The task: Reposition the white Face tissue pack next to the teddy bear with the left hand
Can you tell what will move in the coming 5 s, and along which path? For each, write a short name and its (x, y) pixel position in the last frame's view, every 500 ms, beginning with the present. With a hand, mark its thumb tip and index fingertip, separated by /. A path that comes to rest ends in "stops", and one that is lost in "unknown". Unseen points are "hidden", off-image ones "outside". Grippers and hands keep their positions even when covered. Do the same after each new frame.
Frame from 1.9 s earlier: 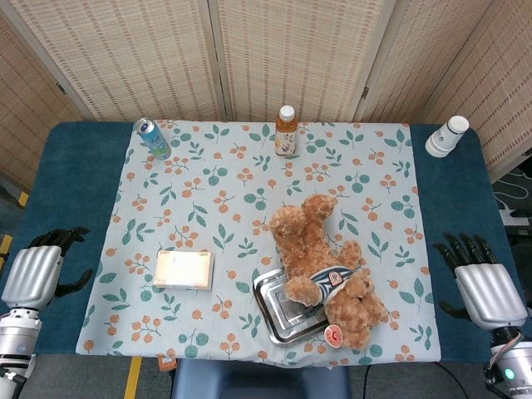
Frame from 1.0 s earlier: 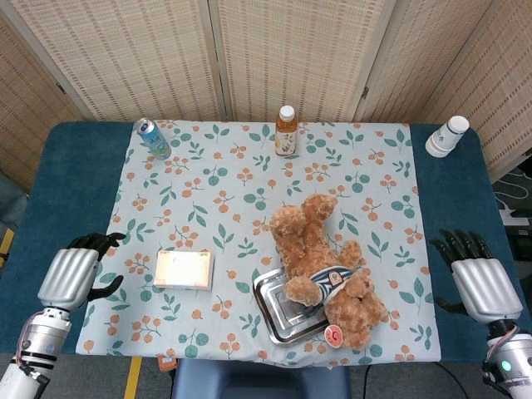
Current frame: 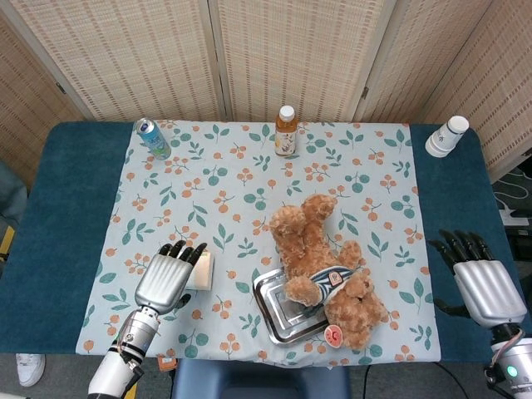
white tissue pack: (184, 270) (184, 270) (184, 270) (182, 272) (183, 259) (197, 235) (204, 219) (199, 226) (194, 232) (189, 238) (183, 245)
left robot hand: (190, 295)/(206, 244) (200, 290)/(220, 239) (198, 293)/(215, 241) (193, 293)/(207, 247) (194, 278)/(204, 235) (206, 255)/(204, 213) (209, 236)/(194, 195) (201, 241)/(182, 203) (196, 247)/(178, 211) (191, 253)/(172, 218) (186, 257)/(167, 224)
right robot hand: (434, 299)/(426, 241) (437, 298)/(432, 239) (439, 298)/(434, 239) (440, 297)/(436, 237) (441, 297)/(437, 237) (441, 297)/(436, 237) (440, 296)/(435, 238) stops

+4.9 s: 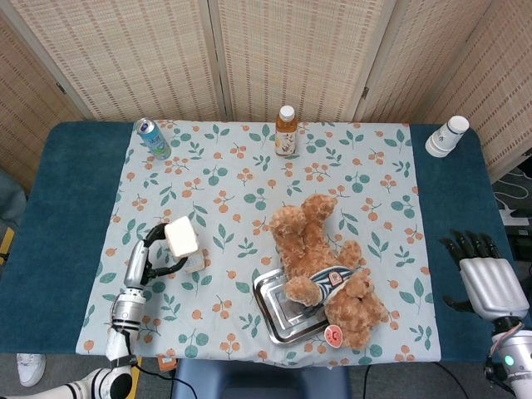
left robot hand: (187, 257)/(168, 224) (181, 259)/(163, 226) (181, 263)/(166, 226) (183, 270)/(160, 223) (176, 268)/(151, 217) (172, 254)/(151, 202) (166, 257)/(157, 200) (165, 272)/(166, 213) (170, 276)/(172, 217) (172, 272)/(173, 214) (174, 269)/(175, 212)
right robot hand: (443, 297)/(439, 240) (442, 298)/(439, 240) (440, 298)/(436, 241) (438, 298)/(434, 242) (437, 296)/(432, 239) (436, 297)/(429, 240) (435, 297)/(428, 239) (437, 295)/(432, 236) (440, 294)/(435, 235) (442, 293)/(438, 234) (443, 292)/(440, 233)

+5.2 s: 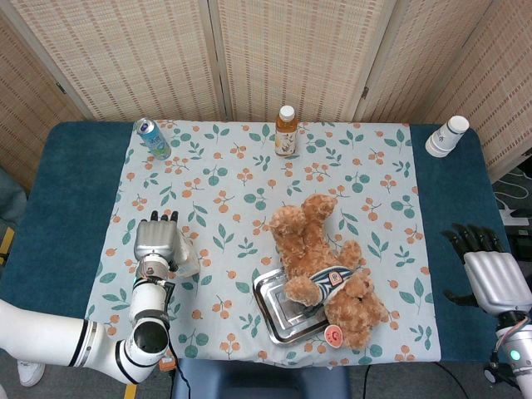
white tissue pack: (178, 251) (178, 251) (178, 244) (188, 225) (198, 202) (207, 217) (217, 224) (228, 229) (224, 229) (220, 230) (216, 233)
left robot hand: (175, 268)/(176, 211) (179, 267)/(180, 214) (178, 258)/(177, 214) (186, 240)/(181, 199) (188, 224)/(177, 186) (193, 240)/(183, 206) (202, 245)/(192, 214) (214, 249)/(205, 219) (212, 248)/(202, 218) (208, 249)/(199, 219) (203, 254)/(196, 224)

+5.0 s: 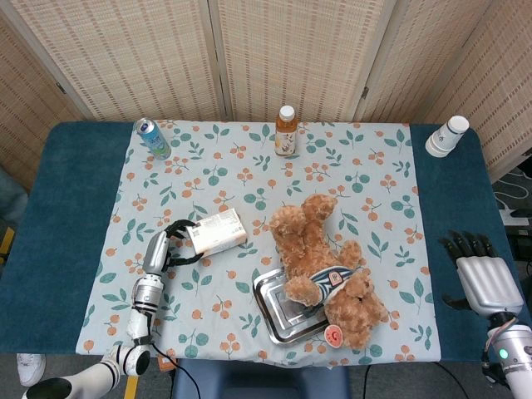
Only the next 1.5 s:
left robot hand: (203, 254)/(196, 224) (201, 252)/(182, 203) (177, 242)/(163, 195) (123, 225)/(122, 189)
right robot hand: (442, 296)/(440, 239) (440, 296)/(436, 239) (436, 297)/(431, 240) (433, 299)/(426, 241)

